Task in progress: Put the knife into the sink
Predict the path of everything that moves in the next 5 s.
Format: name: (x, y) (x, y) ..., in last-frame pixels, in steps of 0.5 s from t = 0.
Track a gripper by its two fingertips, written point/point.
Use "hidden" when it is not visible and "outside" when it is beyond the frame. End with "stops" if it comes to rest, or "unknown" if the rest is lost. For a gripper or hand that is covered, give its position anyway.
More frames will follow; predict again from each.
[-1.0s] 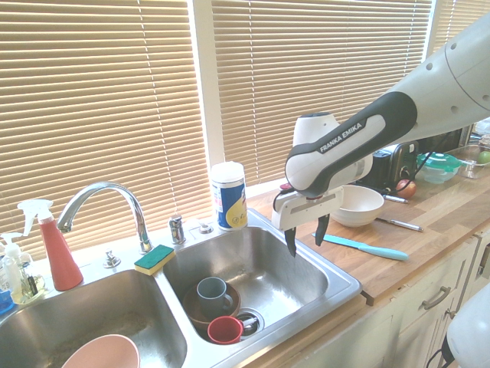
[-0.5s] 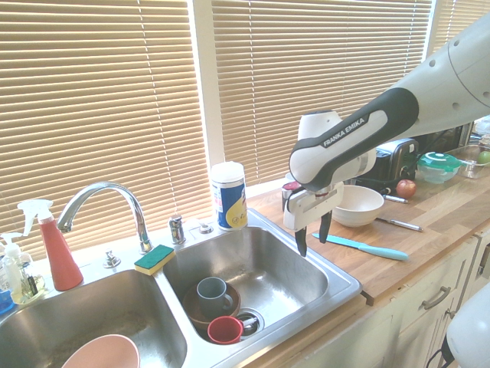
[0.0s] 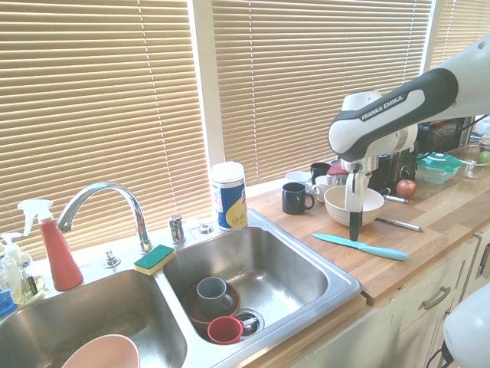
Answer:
light blue knife: (361, 246) (361, 246) (361, 246) (361, 246) (361, 246) (361, 246) (361, 246) (359, 247) (357, 245) (349, 218) (329, 192)
robot gripper: (354, 241)/(358, 228) (364, 244)/(367, 230) (368, 248)/(371, 233) (367, 253)/(371, 238) (367, 258)/(372, 242) (366, 259)/(372, 243) (365, 258)/(371, 245) (365, 254)/(369, 247) (362, 251)/(367, 246) (352, 224)/(358, 220) (330, 199)/(335, 194)

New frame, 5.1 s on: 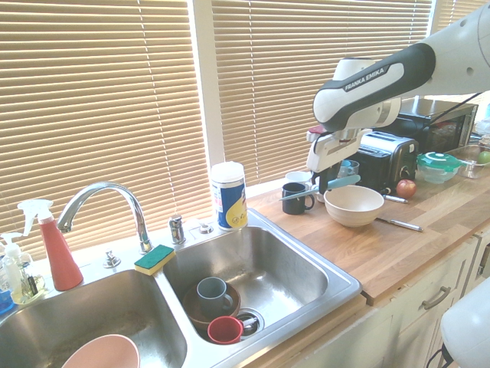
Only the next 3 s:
light blue knife: (321, 188) (295, 220) (277, 260) (262, 297) (261, 313) stops
robot gripper: (322, 194)/(326, 189) (291, 227)/(296, 223) (273, 267)/(279, 263) (258, 303)/(265, 299) (253, 318)/(264, 314) (250, 319)/(265, 314) (247, 316)/(269, 310)

